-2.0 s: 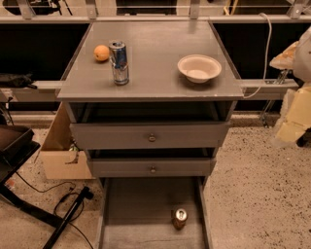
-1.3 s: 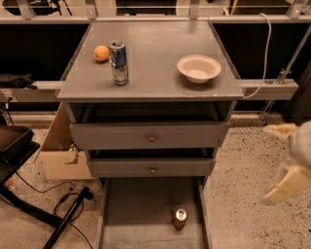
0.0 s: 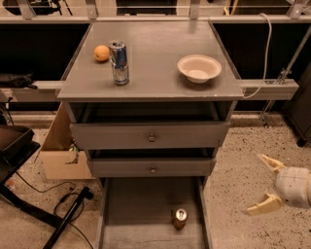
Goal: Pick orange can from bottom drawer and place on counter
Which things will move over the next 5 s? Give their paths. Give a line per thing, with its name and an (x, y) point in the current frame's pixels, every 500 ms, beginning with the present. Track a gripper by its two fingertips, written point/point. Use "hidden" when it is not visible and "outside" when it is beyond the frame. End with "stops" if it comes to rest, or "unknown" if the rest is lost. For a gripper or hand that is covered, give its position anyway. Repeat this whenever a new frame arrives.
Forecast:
robot gripper: (258, 155)/(243, 212) (246, 160)/(234, 214) (233, 168)/(224, 219) (222, 175)/(216, 224) (214, 177)/(211, 224) (205, 177)/(207, 223) (200, 179)/(202, 222) (196, 185)/(199, 226) (192, 193)/(195, 231) (188, 197)/(190, 234) (182, 199)/(184, 233)

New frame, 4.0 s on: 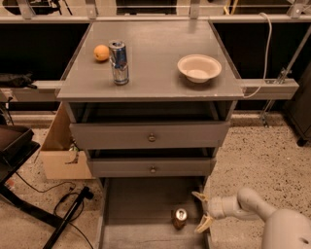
orange can: (180, 219) (180, 219) (180, 219) (179, 219) (178, 219) (184, 218) (189, 216) (194, 213) (200, 209) (206, 205) (209, 198)
robot gripper: (192, 193)/(195, 231) (188, 197)/(190, 234) (182, 199)/(184, 233) (177, 203)/(177, 229) (172, 209)/(173, 225) (177, 207)/(178, 223) (182, 205)/(183, 221) (187, 201)/(187, 218) (191, 195)/(191, 214) (195, 190)/(195, 210) (197, 181)/(196, 203)

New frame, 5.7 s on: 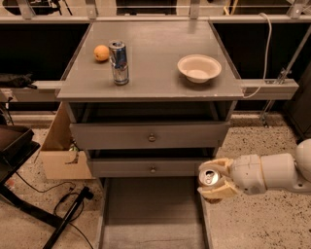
orange can: (211, 186) (214, 143) (217, 99) (217, 68) (211, 60) (197, 51) (175, 36) (173, 20) (173, 19) (174, 26) (171, 34)
robot gripper: (199, 168)/(198, 190) (201, 126)/(199, 145) (203, 83)/(200, 100) (203, 52)/(199, 67) (197, 46)/(194, 58) (184, 38)/(181, 48) (163, 21)/(159, 30) (162, 5)/(158, 10) (164, 3)/(160, 8) (165, 11)/(161, 17) (163, 19)/(159, 24)

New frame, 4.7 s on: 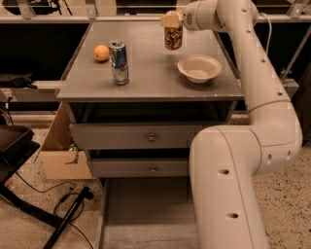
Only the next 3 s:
orange can: (173, 31) (170, 35) (169, 37) stops
robot gripper: (165, 16)/(161, 21) (162, 21)/(158, 26) (161, 23)/(157, 28) (161, 22)/(156, 28) (162, 19)/(154, 26) (164, 15)/(151, 24) (177, 3)/(163, 14)

